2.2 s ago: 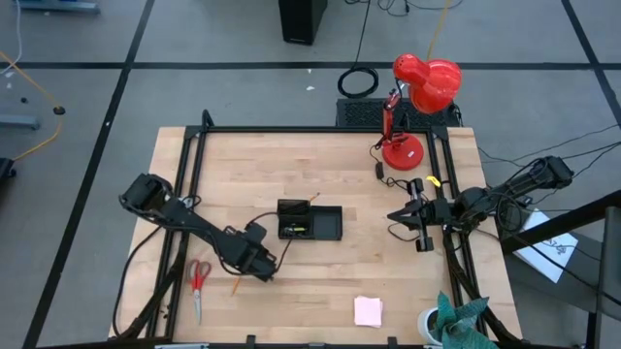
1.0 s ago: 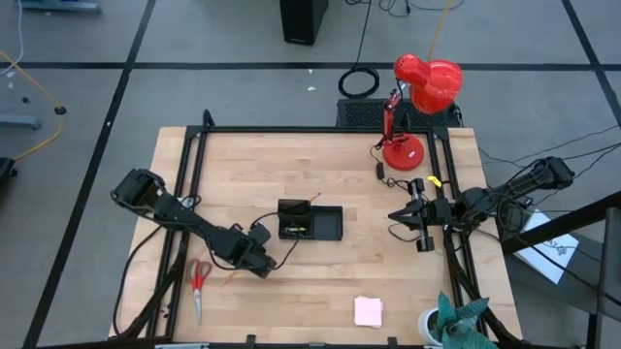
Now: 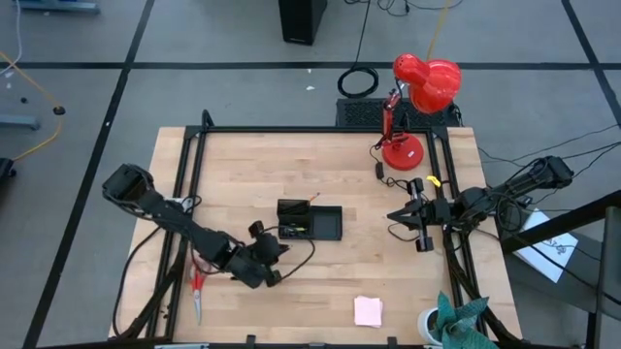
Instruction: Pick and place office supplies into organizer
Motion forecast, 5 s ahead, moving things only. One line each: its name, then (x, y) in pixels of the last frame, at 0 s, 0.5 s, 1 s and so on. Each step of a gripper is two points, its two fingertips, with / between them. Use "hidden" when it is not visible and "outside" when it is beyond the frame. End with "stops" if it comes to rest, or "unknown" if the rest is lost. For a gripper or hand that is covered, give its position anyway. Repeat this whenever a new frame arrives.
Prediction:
robot's left gripper: (288, 248)/(289, 249) (311, 221)/(311, 222) (321, 196)/(321, 196) (315, 211)/(315, 211) (321, 229)/(321, 230) (329, 237)/(324, 244) (330, 242)/(318, 249) (328, 236)/(319, 241) (329, 243)/(323, 247) (328, 252)/(327, 252) (346, 263)/(345, 264)

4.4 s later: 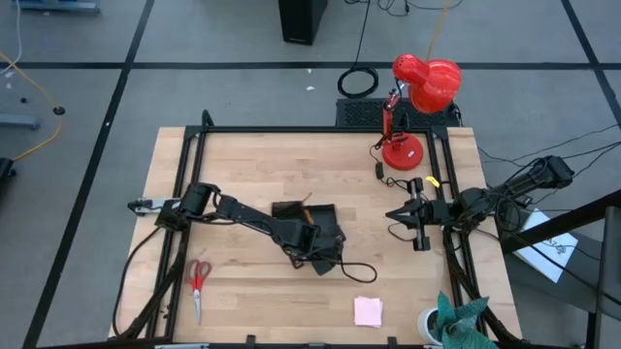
orange pencil: (315, 230) (319, 226) (322, 222) (316, 217) (295, 211) (280, 208) stops
black desk organizer: (305, 221) (300, 222) (295, 223) stops
orange pencil with pink eraser: (299, 205) hidden hidden hidden hidden (284, 206) stops
robot's left gripper: (327, 248)/(326, 249) (340, 262)/(339, 262) (352, 239)/(352, 240) (331, 202)/(331, 203) (305, 200)/(305, 201) (295, 202)/(296, 203) (286, 202)/(286, 203) (286, 203)/(286, 204) (287, 199)/(289, 207) (292, 232)/(292, 238) (285, 267)/(285, 268)

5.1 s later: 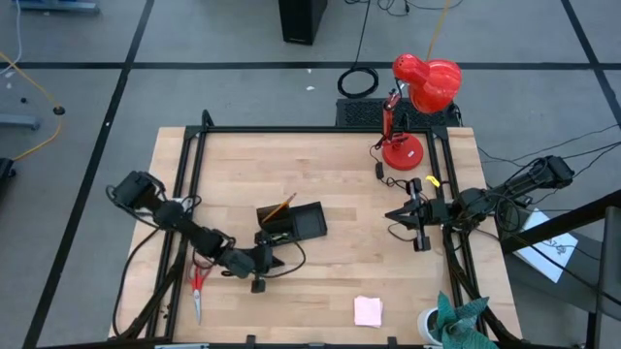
red-handled scissors: (198, 288) (198, 288) (198, 288) (198, 288) hidden hidden hidden hidden hidden hidden (244, 255)
robot's left gripper: (284, 266)/(284, 266) (281, 252)/(281, 252) (282, 243)/(282, 243) (285, 248)/(285, 248) (245, 268)/(245, 268) (206, 268)/(206, 271) (196, 258)/(200, 271) (198, 257)/(201, 268) (204, 266)/(204, 267) (227, 264)/(227, 265) (260, 242)/(260, 242)

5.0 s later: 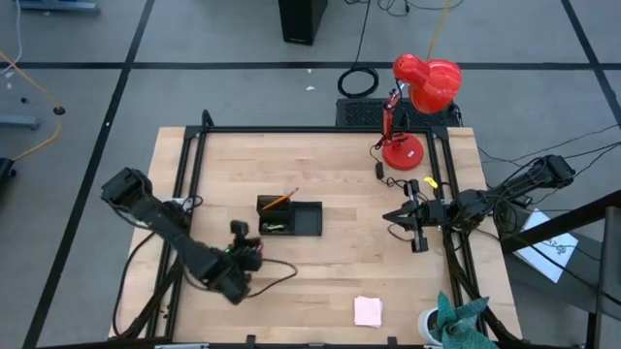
red-handled scissors: (244, 255) (255, 229) (266, 202) (270, 189) (270, 185) (271, 189) (272, 194) (275, 196) stops
robot's left gripper: (260, 242)/(260, 242) (278, 196)/(278, 197) (282, 181)/(282, 181) (280, 167)/(280, 167) (283, 165)/(283, 165) (284, 174)/(284, 174) (284, 180)/(284, 181) (292, 191)/(292, 192) (295, 191)/(296, 192) (293, 187)/(297, 193) (292, 187)/(297, 193)

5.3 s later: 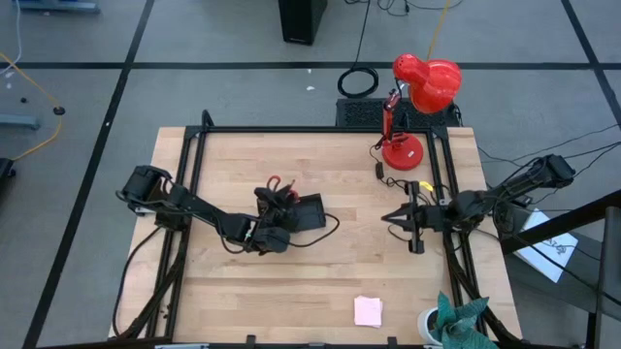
red-handled scissors: (278, 197) (281, 196) (283, 195) (284, 195) (284, 195) (284, 195) (285, 196) (286, 198) (288, 199) stops
robot's left gripper: (291, 185)/(295, 191) (289, 177)/(295, 185) (292, 190)/(294, 195) (296, 194)/(298, 198) (267, 156)/(272, 160) (273, 161)/(277, 166) (277, 168)/(281, 172) (283, 177)/(286, 182) (287, 185)/(290, 191) (292, 196)/(294, 202) (295, 191)/(296, 197)

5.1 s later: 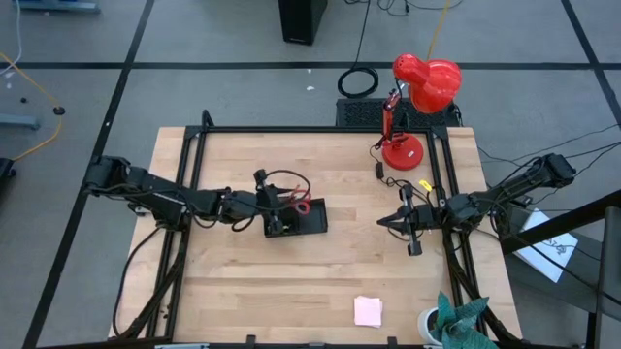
pink sticky note pad: (368, 311) (368, 311) (368, 311) (368, 311) (368, 311) (368, 311) (368, 311) (367, 311) (358, 307) (337, 295) (327, 287)
robot's left gripper: (295, 190)/(297, 196) (289, 219)/(290, 226) (267, 228)/(267, 228) (265, 244)/(265, 245) (273, 249)/(273, 250) (276, 249)/(275, 251) (274, 253)/(274, 255) (274, 253)/(274, 255) (274, 253)/(274, 255) (275, 255)/(274, 257) (299, 284)/(299, 286)
robot's right gripper: (377, 222)/(377, 222) (377, 223)/(377, 223) (377, 218)/(377, 218) (377, 217)/(377, 217) (376, 222)/(376, 222) (357, 266)/(357, 266) (380, 317)/(380, 317) (389, 318)/(389, 318) (373, 321)/(373, 321) (352, 301)/(352, 301) (335, 283)/(335, 283)

